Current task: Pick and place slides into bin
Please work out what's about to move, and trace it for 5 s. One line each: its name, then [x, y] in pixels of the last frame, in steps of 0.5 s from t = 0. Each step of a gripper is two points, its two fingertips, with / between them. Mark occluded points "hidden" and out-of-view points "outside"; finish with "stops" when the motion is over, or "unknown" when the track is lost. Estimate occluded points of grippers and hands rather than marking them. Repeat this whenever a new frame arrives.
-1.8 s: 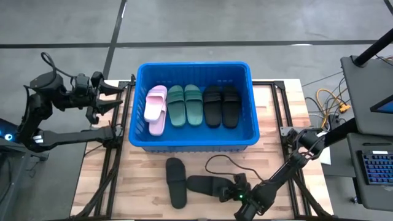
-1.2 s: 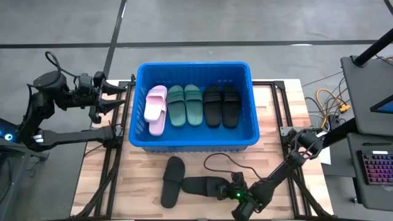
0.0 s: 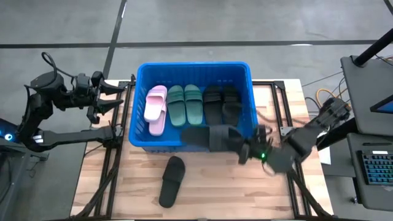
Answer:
black slide sandal: [212, 138] [210, 124] [214, 119] [220, 128] [218, 131] [216, 126] [213, 126] [210, 128] [212, 133] [214, 136] [216, 137]
robot's left gripper: [135, 91]/[135, 100] [133, 85]/[134, 96] [128, 79]/[131, 90] [127, 78]/[131, 89] [125, 78]/[128, 89] stops
robot's right gripper: [225, 142]/[225, 142] [214, 112]/[214, 112] [220, 115]/[220, 115] [220, 124]/[220, 124] [218, 126]/[218, 126] [216, 121]/[216, 121] [211, 116]/[211, 116] [212, 122]/[212, 122] [216, 131]/[216, 131] [216, 130]/[222, 131] [208, 116]/[214, 117]

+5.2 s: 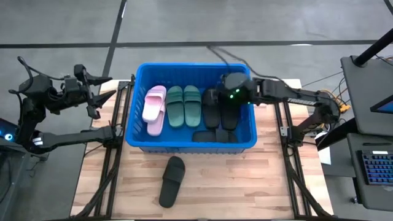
black slide sandal: [172, 181] [172, 181] [172, 181] [172, 181] [172, 181] [172, 181] [172, 181] [172, 181] [173, 180] [170, 176] [166, 169]
robot's left gripper: [124, 79]/[127, 90] [143, 94]/[141, 106] [170, 112]/[164, 122] [172, 116]/[170, 128] [169, 150]/[167, 161] [170, 163]/[168, 174] [169, 174]/[167, 184] [170, 171]/[169, 181] [173, 170]/[173, 179] [174, 174]/[174, 176] [173, 175]/[173, 175]
robot's right gripper: [203, 100]/[208, 100] [213, 82]/[219, 78] [228, 84]/[235, 79] [245, 79]/[252, 74] [248, 80]/[255, 75] [245, 86]/[251, 80] [241, 84]/[248, 79] [242, 84]/[248, 79] [242, 84]/[248, 79] [241, 85]/[248, 80] [241, 88]/[247, 83]

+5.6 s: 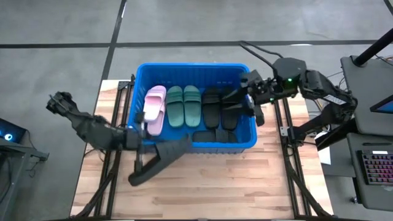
black slide sandal: [161, 160] [166, 147] [170, 134] [174, 123] [174, 123] [175, 119] [178, 106] [178, 91] [177, 111] [174, 122] [171, 127]
robot's left gripper: [168, 143]/[168, 143] [174, 125]/[174, 125] [176, 117]/[176, 117] [179, 113]/[179, 113] [180, 113]/[180, 113] [180, 112]/[180, 112] [171, 98]/[173, 106] [143, 90]/[146, 101] [121, 83]/[123, 94] stops
robot's right gripper: [226, 110]/[224, 101] [206, 118]/[206, 113] [202, 102]/[204, 101] [194, 105]/[197, 105] [190, 107]/[193, 107] [189, 112]/[190, 112] [190, 99]/[191, 99] [191, 88]/[192, 88] [189, 107]/[189, 107] [184, 122]/[184, 122] [170, 129]/[171, 129]

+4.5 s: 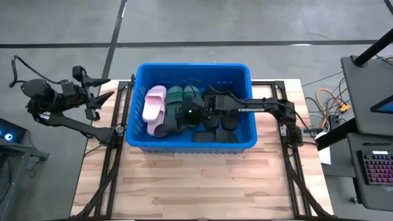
black slide sandal: [174, 122] [171, 127] [169, 131] [167, 135] stops
robot's left gripper: [121, 85]/[124, 96] [121, 85]/[123, 95] [120, 84]/[123, 95] [120, 85]/[123, 95] [121, 86]/[124, 96] [121, 86]/[124, 96] [121, 86]/[124, 96] [121, 85]/[124, 96] [115, 74]/[120, 83] [120, 76]/[124, 84] [133, 96]/[133, 96]
robot's right gripper: [184, 122]/[184, 122] [170, 129]/[171, 129] [169, 133]/[173, 135] [173, 132]/[180, 134] [181, 127]/[189, 126] [175, 122]/[181, 120] [158, 102]/[159, 101] [184, 99]/[184, 99] [226, 107]/[226, 107] [248, 115]/[248, 115] [253, 118]/[253, 118]

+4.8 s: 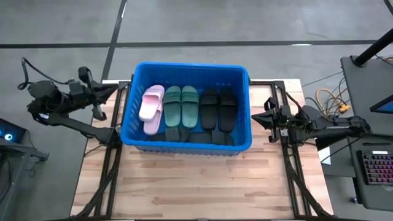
robot's left gripper: [129, 89]/[129, 90] [139, 103]/[139, 103] [145, 114]/[145, 114] [149, 113]/[149, 113] [145, 121]/[145, 121] [150, 130]/[150, 130] stops
robot's right gripper: [251, 117]/[251, 117] [257, 117]/[257, 117] [262, 112]/[262, 112] [260, 111]/[260, 111] [260, 110]/[260, 110] [259, 119]/[259, 119] [254, 124]/[254, 124] stops

